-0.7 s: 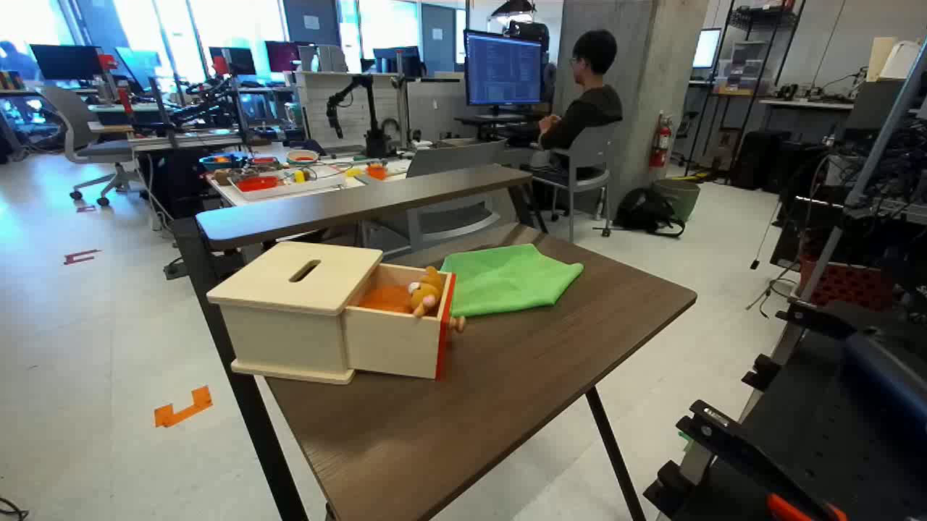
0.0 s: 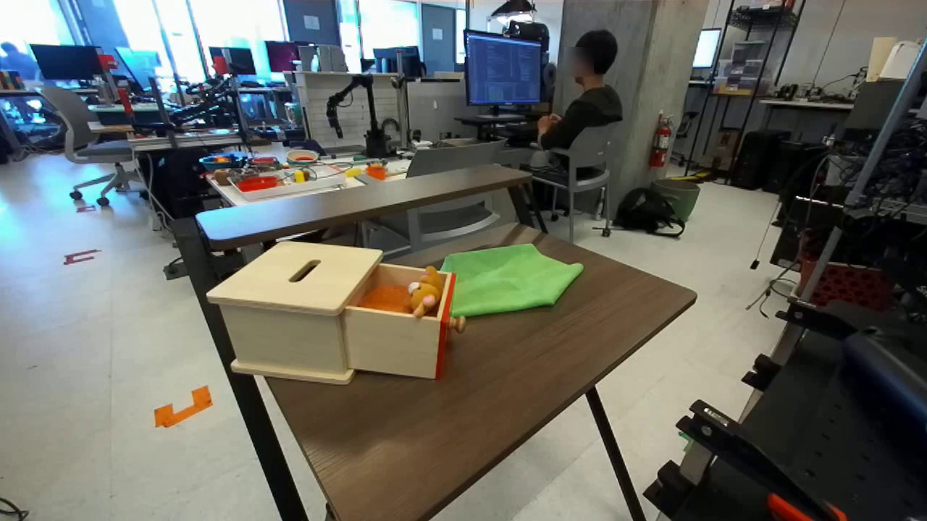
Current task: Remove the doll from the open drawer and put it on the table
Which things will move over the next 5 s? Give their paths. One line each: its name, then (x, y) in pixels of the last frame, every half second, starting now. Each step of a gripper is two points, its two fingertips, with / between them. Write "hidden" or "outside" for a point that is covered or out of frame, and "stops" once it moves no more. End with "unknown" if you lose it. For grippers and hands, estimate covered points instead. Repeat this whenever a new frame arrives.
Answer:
small orange plush doll: (424, 294) (424, 294) (424, 294) (424, 294) (424, 294) (419, 295) (414, 294) (421, 271) (489, 261) (556, 264) (596, 309)
gripper: outside (811, 77)/(740, 61) (615, 144)/(534, 127) (515, 221)/(441, 215) (464, 269)/(391, 270) (430, 288)/(382, 289) (410, 283)/(401, 283) (418, 259)/(413, 259) (469, 189)/(465, 189) (557, 257)/(553, 257) (594, 300)/(590, 301)

